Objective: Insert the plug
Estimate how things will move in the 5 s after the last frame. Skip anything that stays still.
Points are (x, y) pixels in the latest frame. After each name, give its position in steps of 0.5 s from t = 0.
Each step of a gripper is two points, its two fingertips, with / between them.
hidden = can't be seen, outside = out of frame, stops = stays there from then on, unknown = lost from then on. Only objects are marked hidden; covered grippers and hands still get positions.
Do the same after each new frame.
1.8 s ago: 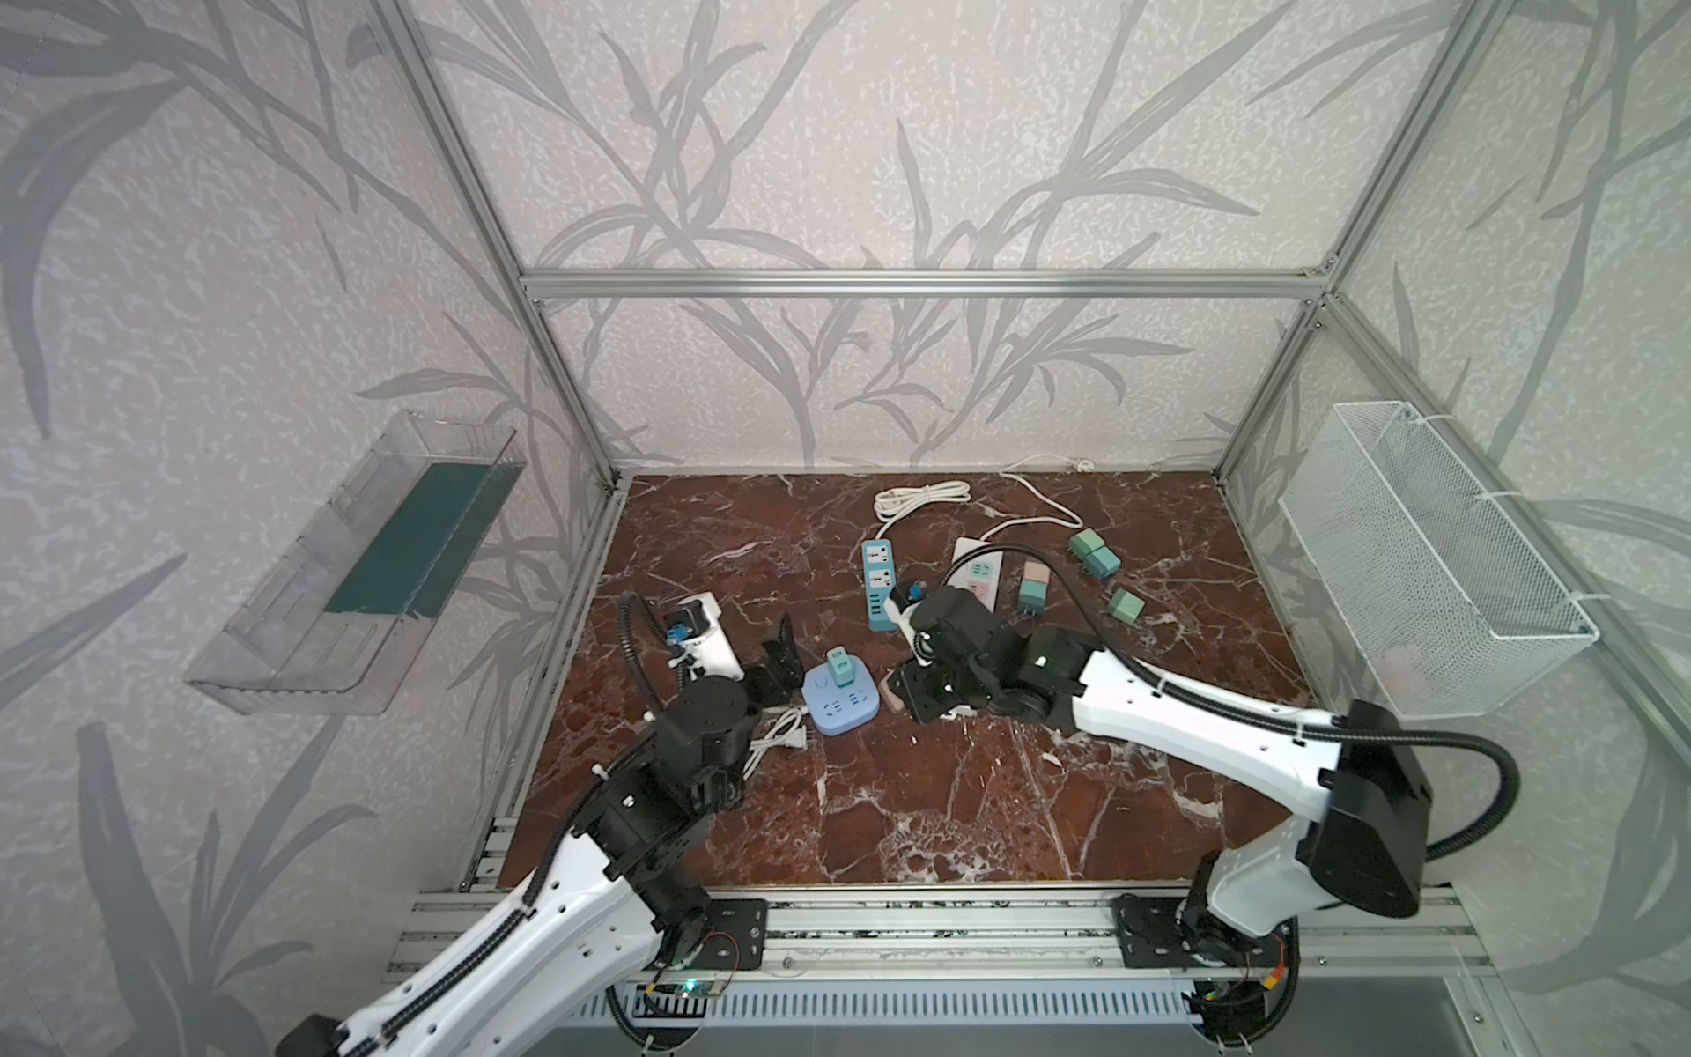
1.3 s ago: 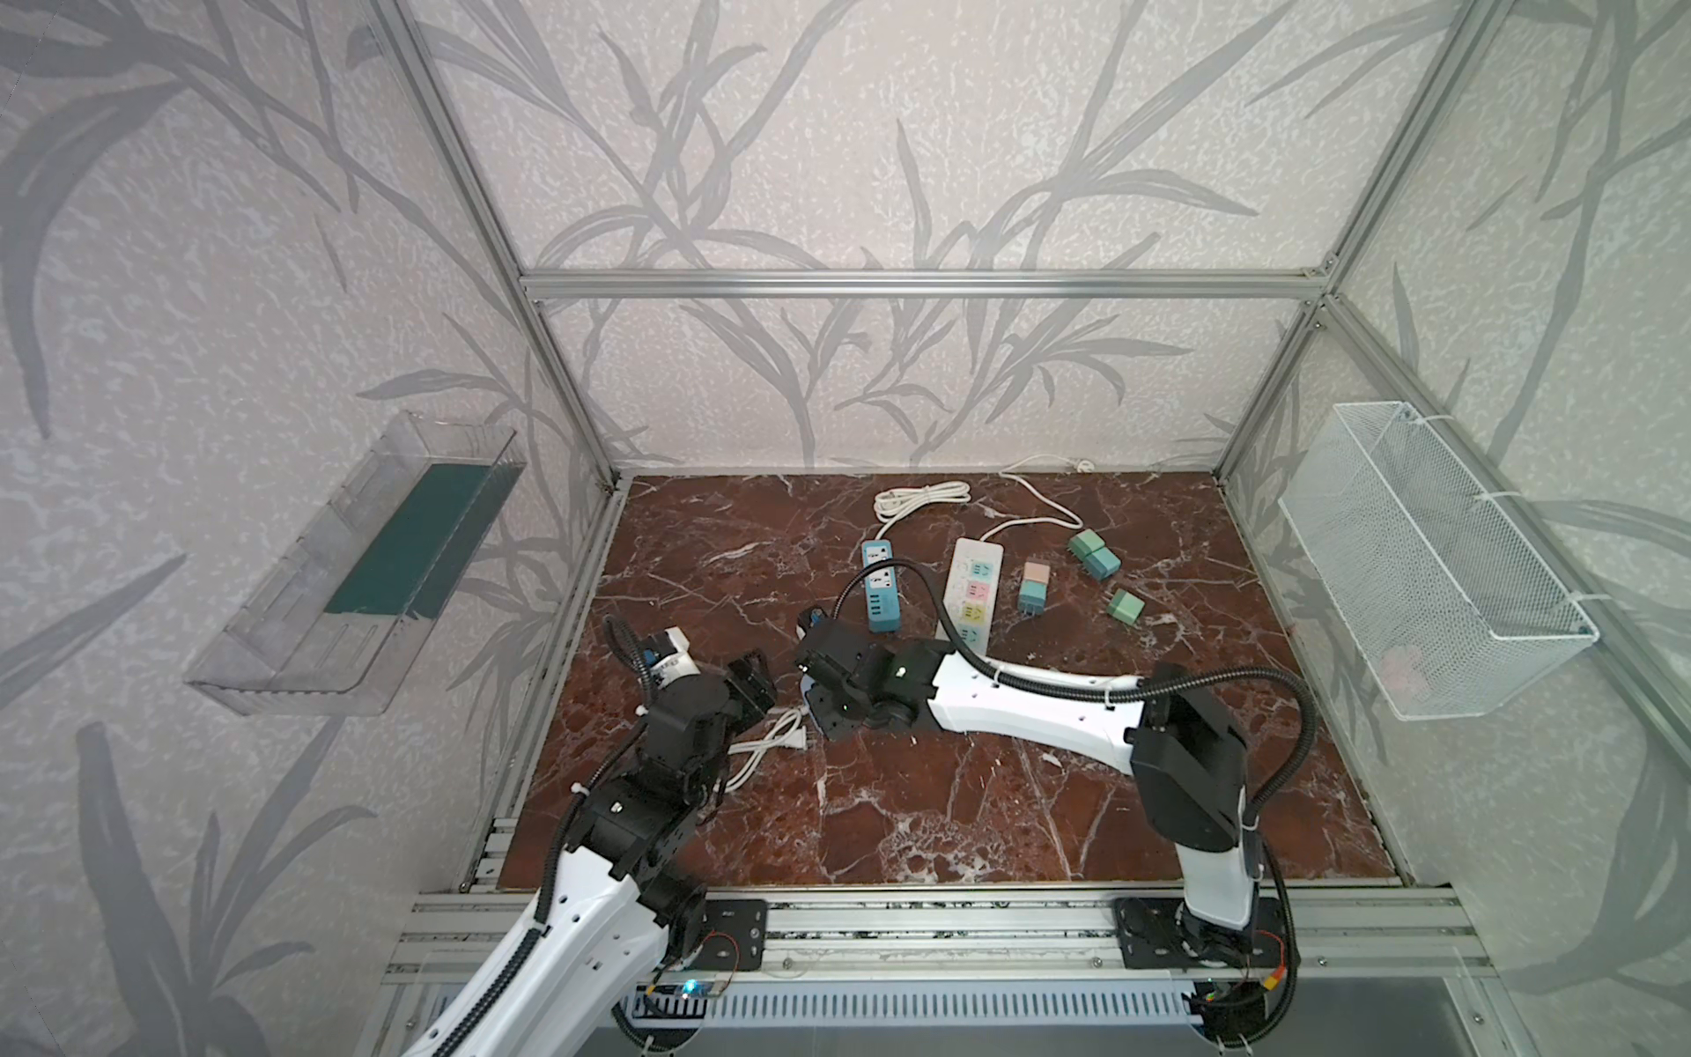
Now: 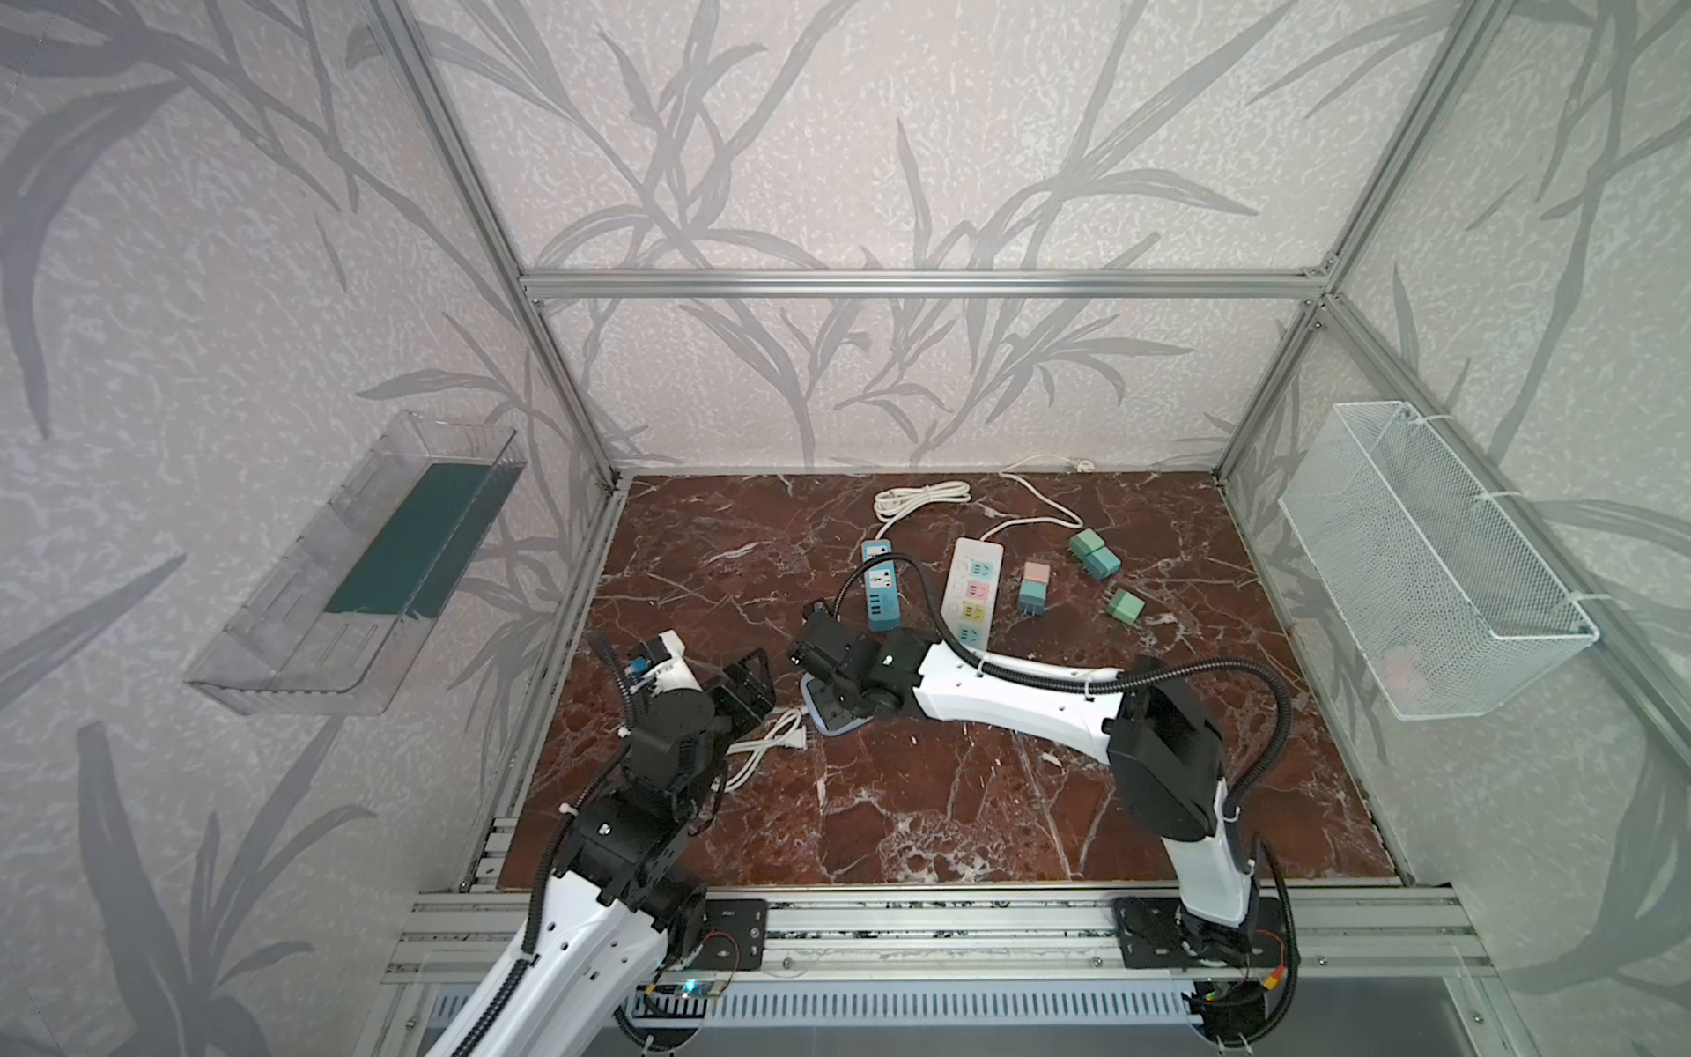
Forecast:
blue square socket block: (838, 700) (838, 700) (838, 700) (838, 700) (838, 700) (837, 698) (835, 696) (835, 693) (815, 671) (764, 634) hidden
pink plug: hidden hidden hidden hidden hidden hidden (832, 692) (832, 692) (817, 671) (769, 630) hidden
left gripper: (732, 661)/(761, 647) (732, 661)/(761, 647) (732, 661)/(761, 647) (730, 661)/(759, 647) (729, 661)/(758, 647) (729, 660)/(758, 646) (729, 658)/(758, 645) (729, 660)/(760, 646) (727, 657)/(757, 643) (724, 649)/(756, 634) (806, 597)/(825, 627)
right gripper: (814, 687)/(835, 713) (814, 687)/(835, 713) (816, 687)/(837, 710) (816, 689)/(838, 710) (816, 690)/(838, 711) (821, 683)/(843, 707) (827, 675)/(851, 702) (853, 693)/(871, 724) (844, 694)/(857, 722) (812, 660)/(823, 687) (922, 615)/(934, 650)

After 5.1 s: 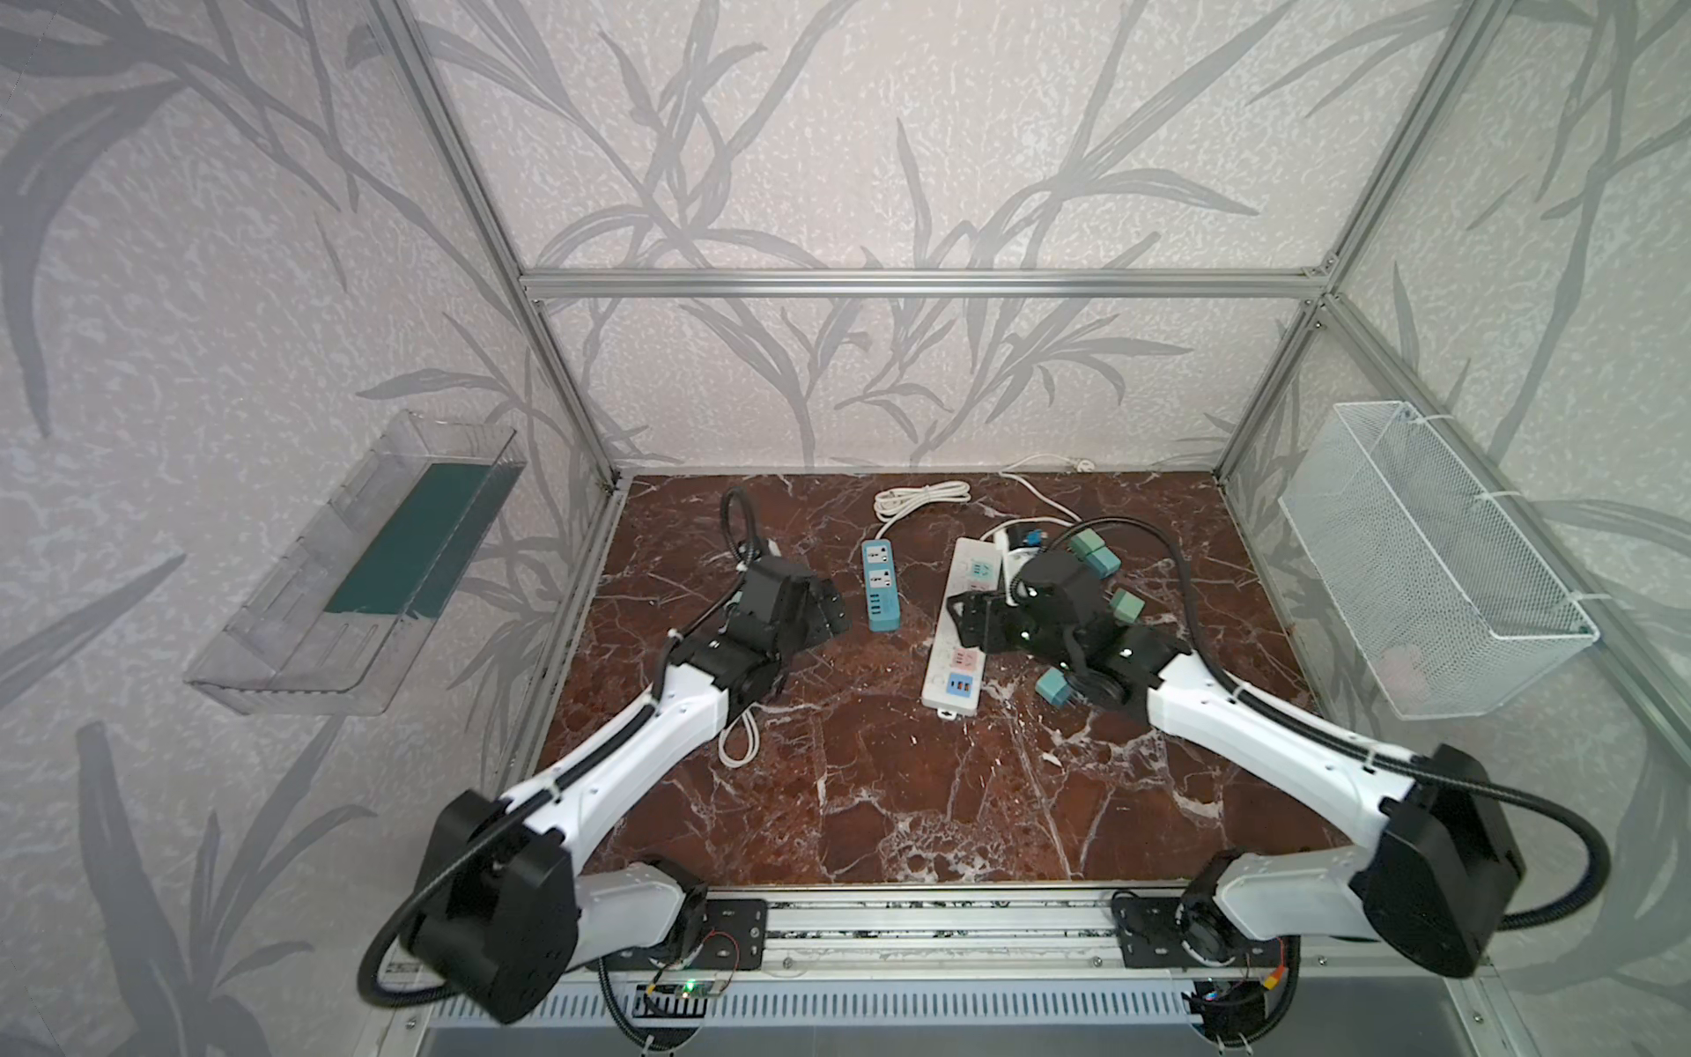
teal power strip: (880, 584) (880, 584) (883, 587) (869, 613) (872, 653) stops
teal plug: (1054, 687) (1054, 687) (1054, 687) (1054, 687) (1057, 690) hidden hidden hidden hidden (914, 766) hidden
left gripper: (827, 584)/(843, 626) (893, 584)/(922, 587) (883, 597)/(912, 600) (861, 634)/(890, 629) (861, 692)/(896, 679) (859, 684)/(890, 663) (842, 673)/(858, 697) (833, 669)/(842, 711) (843, 678)/(849, 720) (865, 709)/(876, 743) (894, 763)/(920, 779)
right gripper: (951, 605)/(964, 642) (1060, 666)/(1060, 708) (1062, 666)/(1062, 708) (1046, 661)/(1054, 698) (1038, 671)/(1062, 695) (1044, 684)/(1067, 700) (980, 752)/(998, 774) (927, 778)/(941, 806) (930, 758)/(939, 795) (970, 735)/(976, 777) (1017, 721)/(1026, 764)

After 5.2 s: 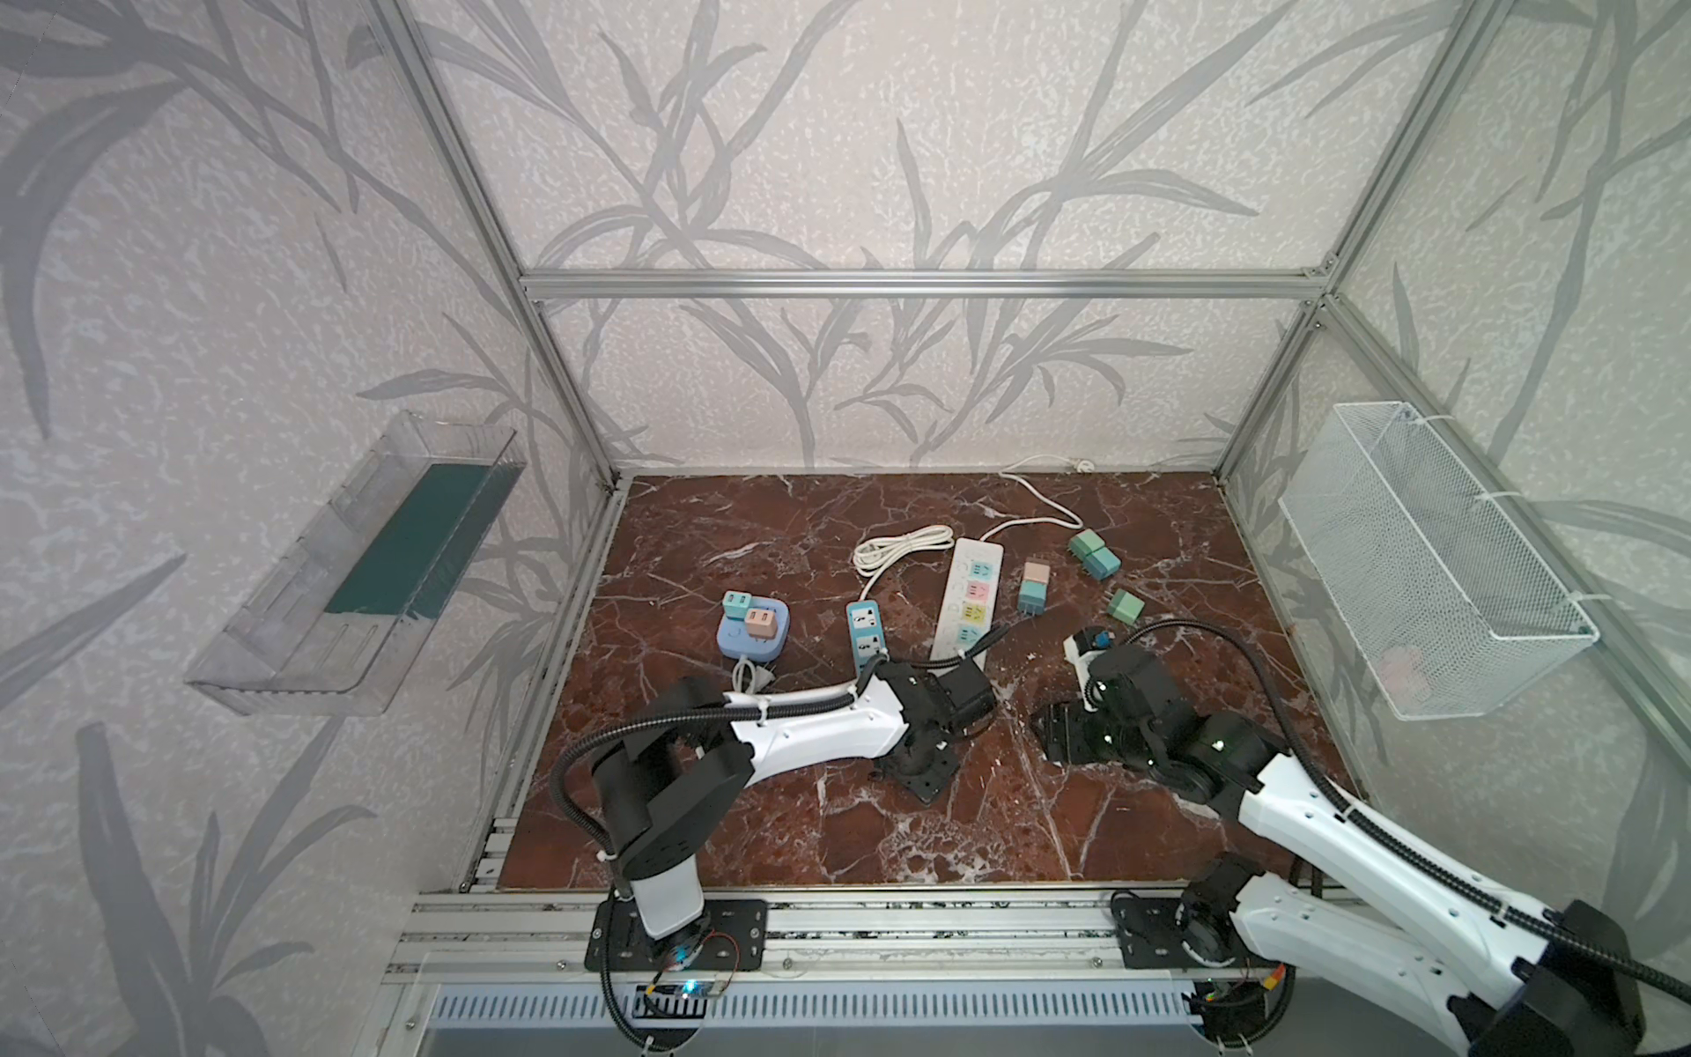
left gripper: (906, 785)/(938, 793) (915, 763)/(943, 778) (923, 741)/(947, 763) (932, 723)/(954, 749) (944, 715)/(966, 740) (956, 708)/(978, 732) (941, 703)/(967, 735) (801, 651)/(820, 634) (789, 663)/(811, 655) stops
right gripper: (1036, 716)/(1046, 758) (1033, 709)/(1048, 749) (1030, 701)/(1050, 740) (1023, 695)/(1047, 732) (1000, 695)/(1023, 735) (978, 695)/(999, 737) (959, 692)/(983, 721) (896, 628)/(913, 652) (853, 603)/(875, 616) stops

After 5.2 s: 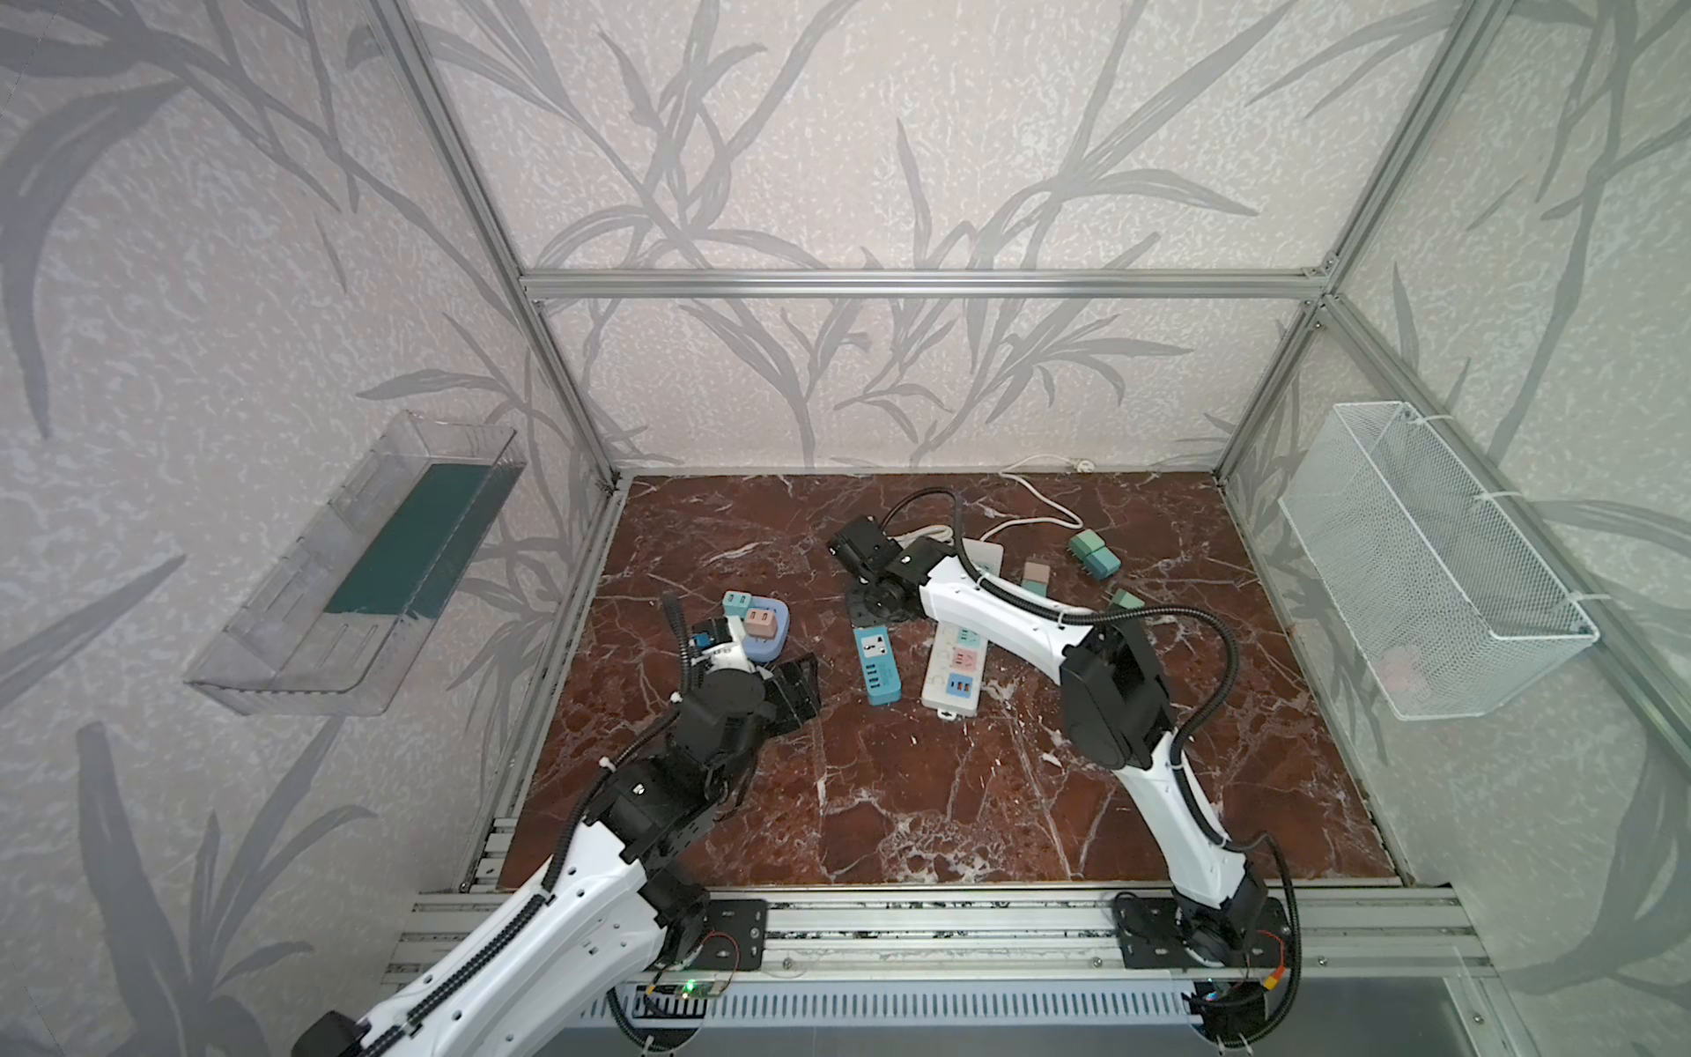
right gripper: (853, 605)/(875, 618) (861, 611)/(883, 624) (868, 617)/(891, 630) (876, 615)/(898, 631) (883, 611)/(905, 629) (885, 610)/(908, 629) (993, 587)/(1019, 597) (1021, 596)/(1046, 604) (1022, 614)/(1046, 622) (1017, 657)/(1038, 669) (1024, 752)/(1037, 779)

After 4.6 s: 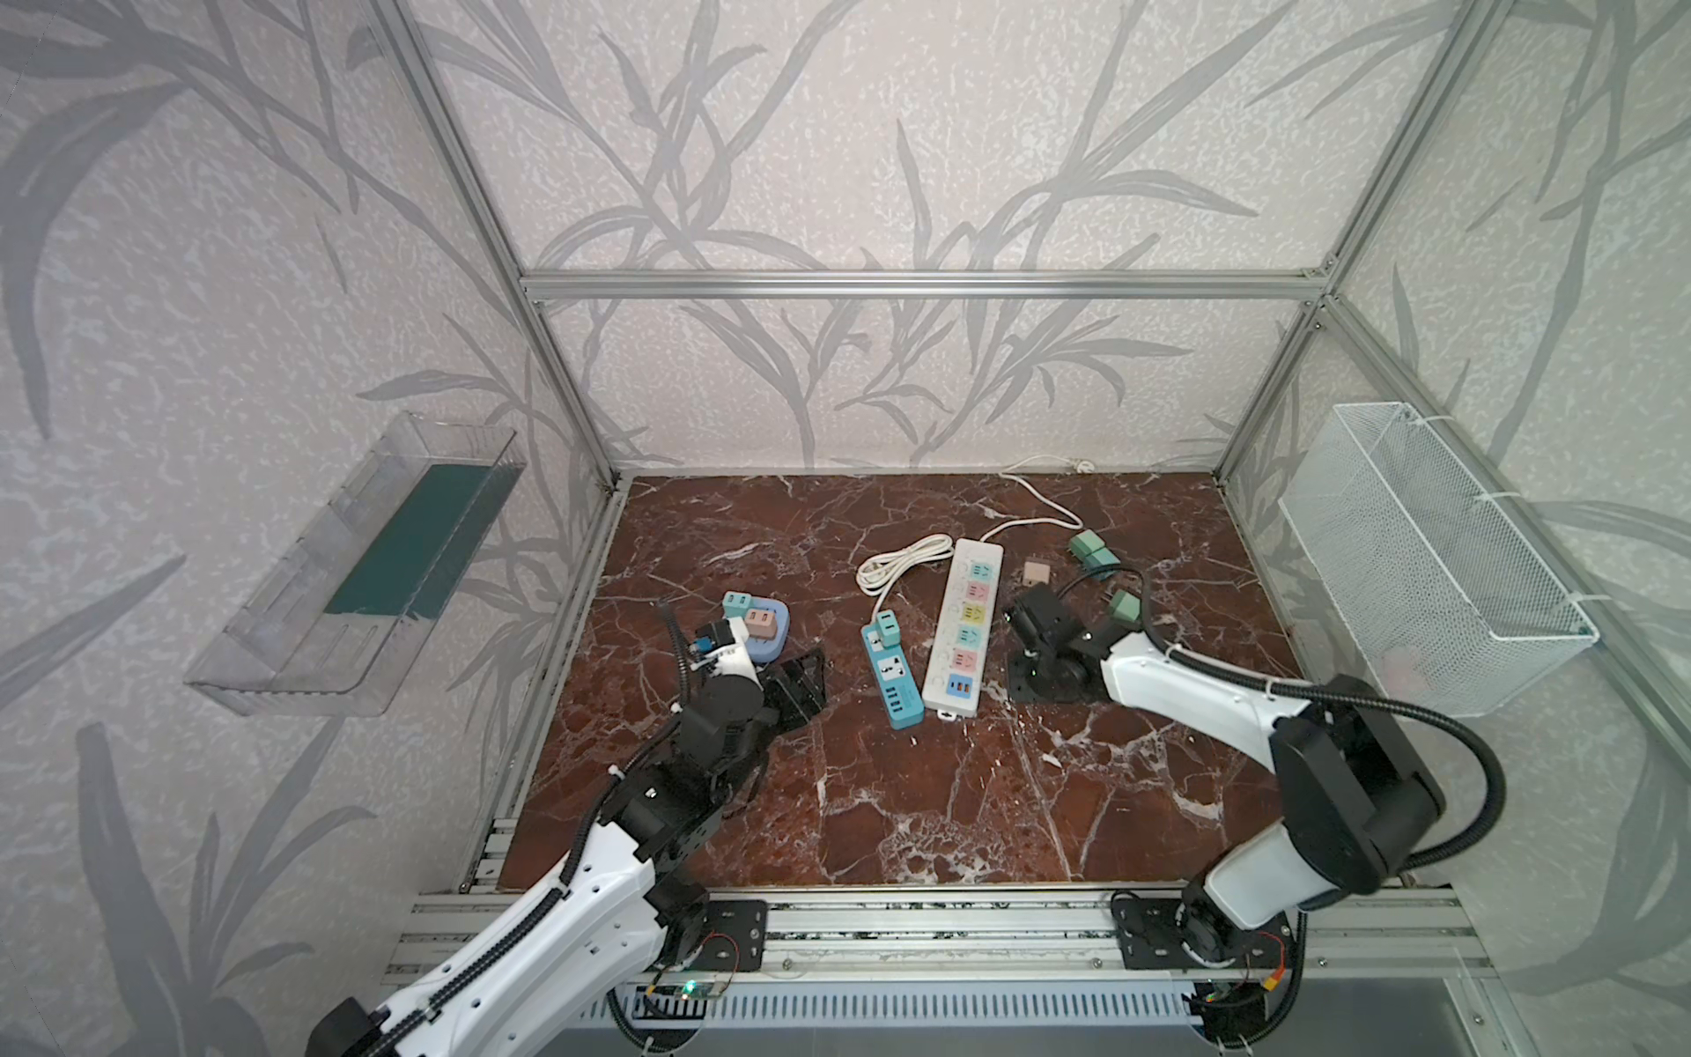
teal plug: hidden hidden hidden hidden (1041, 761) hidden hidden hidden (991, 745) stops
left gripper: (795, 661)/(822, 650) (814, 662)/(835, 669) (880, 661)/(894, 693) (976, 704)/(971, 738) (1048, 756)/(1027, 783) (1061, 766)/(1040, 790) (1057, 764)/(1036, 787) (1017, 777)/(996, 801) (980, 732)/(999, 761) stops
right gripper: (1012, 684)/(1030, 700) (1023, 754)/(1036, 781) (1019, 755)/(1033, 785) (1058, 729)/(1073, 764) (1119, 699)/(1132, 739) (1116, 703)/(1130, 743) (1123, 706)/(1136, 745) (1118, 695)/(1131, 737) (1046, 703)/(1067, 737) (1007, 716)/(1030, 750) (990, 723)/(1014, 757)

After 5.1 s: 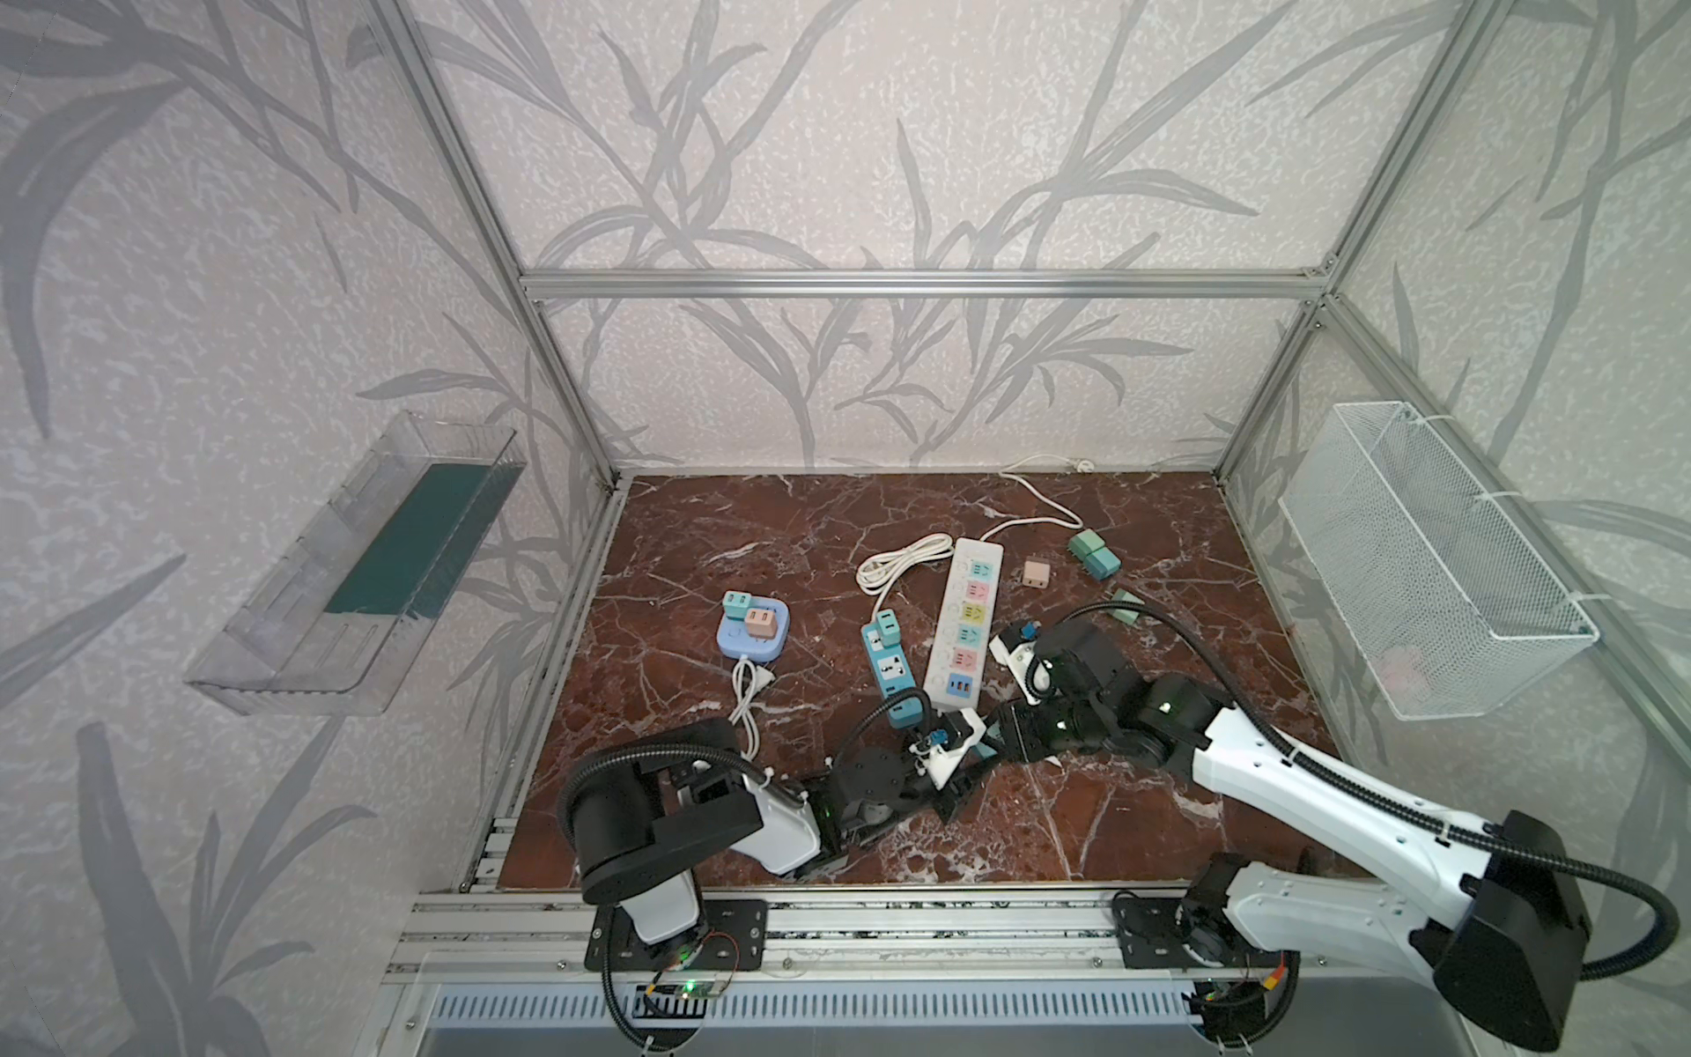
left gripper: (978, 732)/(999, 758) (967, 727)/(999, 764) (852, 702)/(876, 694) (792, 690)/(814, 672) stops
right gripper: (988, 724)/(1012, 758) (983, 724)/(1007, 756) (945, 671)/(963, 702) (904, 651)/(920, 680) (891, 647)/(907, 676) (888, 647)/(904, 676) (883, 653)/(901, 679) (879, 656)/(897, 683) (877, 662)/(896, 689) (880, 662)/(898, 691) (885, 647)/(904, 676)

